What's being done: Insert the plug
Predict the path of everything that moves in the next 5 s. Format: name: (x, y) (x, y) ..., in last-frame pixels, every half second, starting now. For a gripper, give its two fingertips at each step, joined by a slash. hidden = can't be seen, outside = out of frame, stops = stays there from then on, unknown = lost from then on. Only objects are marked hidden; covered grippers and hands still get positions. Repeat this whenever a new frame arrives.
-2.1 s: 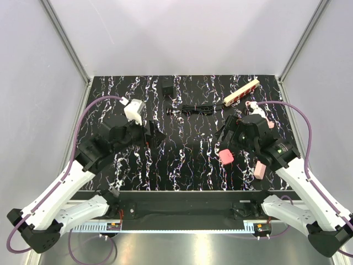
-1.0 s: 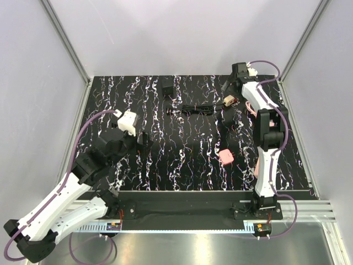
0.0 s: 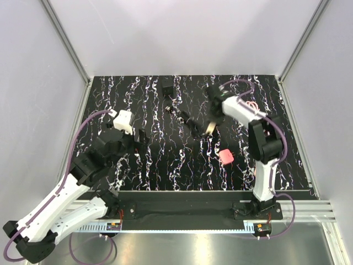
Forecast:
cream power strip with red sockets: (216, 115) (207, 131) (205, 134) (205, 134) (202, 131) (190, 122) (192, 122) stops
pink square plug: (226, 157) (226, 157) (226, 157) (226, 157) (226, 157) (226, 157) (226, 157) (226, 157) (223, 154) (219, 148) (209, 143)
bundled black power cord: (190, 123) (180, 138) (178, 141) (178, 141) (177, 139) (168, 132) stops
robot's left gripper: (128, 134)/(148, 139) (141, 138)/(160, 143) (171, 142)/(186, 148) (190, 144)/(203, 152) (197, 148)/(201, 150) (186, 143)/(190, 143) (178, 144)/(189, 143) (170, 135)/(184, 134) (166, 142)/(181, 142) (177, 146)/(187, 148) (192, 145)/(201, 147)
robot's right gripper: (211, 123)/(215, 125) (197, 142)/(209, 144) (225, 129)/(239, 136) (225, 129)/(238, 137) (224, 133)/(236, 141) (227, 145)/(237, 153) (230, 147)/(241, 157) (223, 152)/(235, 163) (221, 151)/(232, 161) (214, 143)/(226, 153) (204, 135)/(215, 143)

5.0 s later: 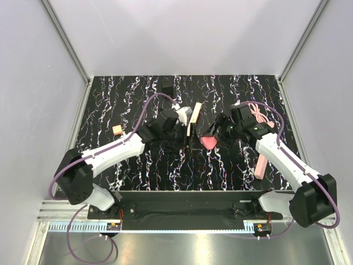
pink square plug: (208, 142) (207, 141) (207, 140) (208, 140) (211, 139) (212, 137) (212, 136) (212, 137) (201, 137) (182, 136) (163, 135)
robot's left gripper: (193, 145)/(202, 147) (201, 142)/(208, 143) (203, 136)/(210, 135) (207, 136)/(213, 136) (209, 136)/(215, 136) (208, 136)/(216, 137) (211, 139)/(218, 140) (211, 138)/(217, 139) (213, 139)/(215, 139) (179, 132)/(180, 132) (163, 138)/(165, 138)
robot's right gripper: (203, 135)/(214, 143) (202, 132)/(212, 142) (205, 128)/(209, 141) (209, 130)/(211, 143) (213, 130)/(214, 144) (214, 129)/(214, 143) (213, 129)/(213, 143) (213, 129)/(213, 143) (212, 130)/(213, 145) (204, 116)/(213, 130) (200, 105)/(214, 105)

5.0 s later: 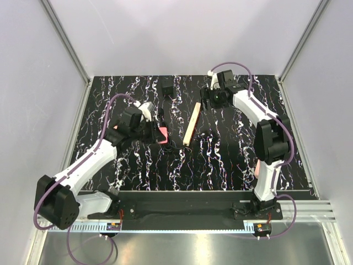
cream power strip with red sockets: (192, 124) (192, 124) (192, 124) (187, 123) (185, 123) (185, 123) (185, 123) (185, 123) (183, 123) (177, 123) (171, 127)
pink square plug: (162, 135) (158, 137) (147, 134) (144, 134) (142, 134) (140, 134) (140, 136) (140, 138) (140, 138) (139, 138) (137, 136)
bundled black power cord: (166, 132) (166, 132) (166, 132) (163, 131) (162, 130) (162, 130) (162, 130) (162, 130) (162, 130) (150, 117) (141, 104)
robot's left gripper: (163, 138)/(165, 138) (160, 141)/(162, 141) (147, 136)/(149, 136) (146, 138)/(148, 137) (144, 137)/(146, 136) (143, 137)/(145, 137) (142, 139)/(144, 138) (142, 141)/(144, 140) (143, 141)/(145, 141) (142, 141)/(144, 140) (139, 139)/(141, 138)
robot's right gripper: (201, 109)/(214, 107) (202, 125)/(207, 109) (198, 129)/(196, 114) (190, 119)/(189, 118) (186, 124)/(190, 119) (180, 101)/(192, 98) (190, 123)/(195, 107) (190, 128)/(188, 112) (186, 129)/(181, 115) (173, 123)/(171, 118) (168, 127)/(169, 122)

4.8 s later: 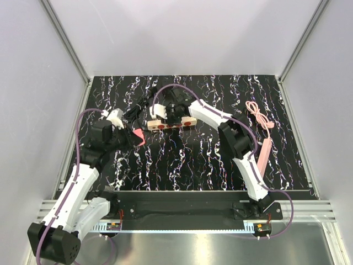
cream power strip with red sockets: (172, 123) (171, 139) (174, 152) (177, 149) stops
pink square plug: (138, 137) (137, 135) (139, 134) (147, 130) (162, 127) (166, 129) (165, 133) (167, 135) (168, 135) stops
robot's left gripper: (140, 140)/(142, 140) (138, 138)/(140, 138) (142, 139)/(144, 139) (147, 136)/(150, 137) (159, 131)/(161, 132) (167, 130)/(169, 130) (165, 137)/(167, 135) (166, 139)/(168, 137) (169, 138)/(170, 136) stops
robot's right gripper: (170, 125)/(169, 120) (165, 143)/(168, 141) (175, 144)/(179, 145) (180, 138)/(185, 139) (193, 124)/(199, 124) (206, 127)/(212, 129) (211, 132)/(217, 135) stops

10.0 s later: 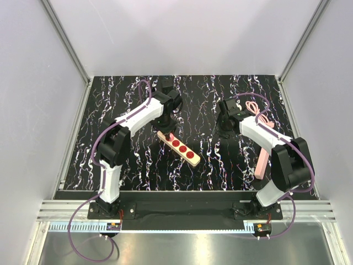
pink square plug: (171, 136) (171, 136) (171, 136) (171, 136) (170, 136) (172, 135) (172, 135) (179, 120) (186, 118) (189, 125) (192, 132)
robot's left gripper: (169, 139)/(171, 137) (169, 139)/(171, 137) (169, 139)/(171, 137) (168, 139)/(170, 137) (168, 139)/(170, 137) (170, 138)/(171, 136) (170, 137)/(171, 135) (178, 118)/(181, 117) (191, 124)/(191, 125) (196, 137)/(196, 138) (196, 141)/(195, 142)
robot's right gripper: (213, 133)/(219, 135) (213, 133)/(220, 135) (213, 133)/(220, 135) (213, 133)/(219, 136) (213, 134)/(219, 136) (213, 133)/(219, 135) (212, 133)/(218, 136) (196, 122)/(207, 123) (193, 132)/(194, 127) (202, 142)/(197, 130) (203, 140)/(203, 139)

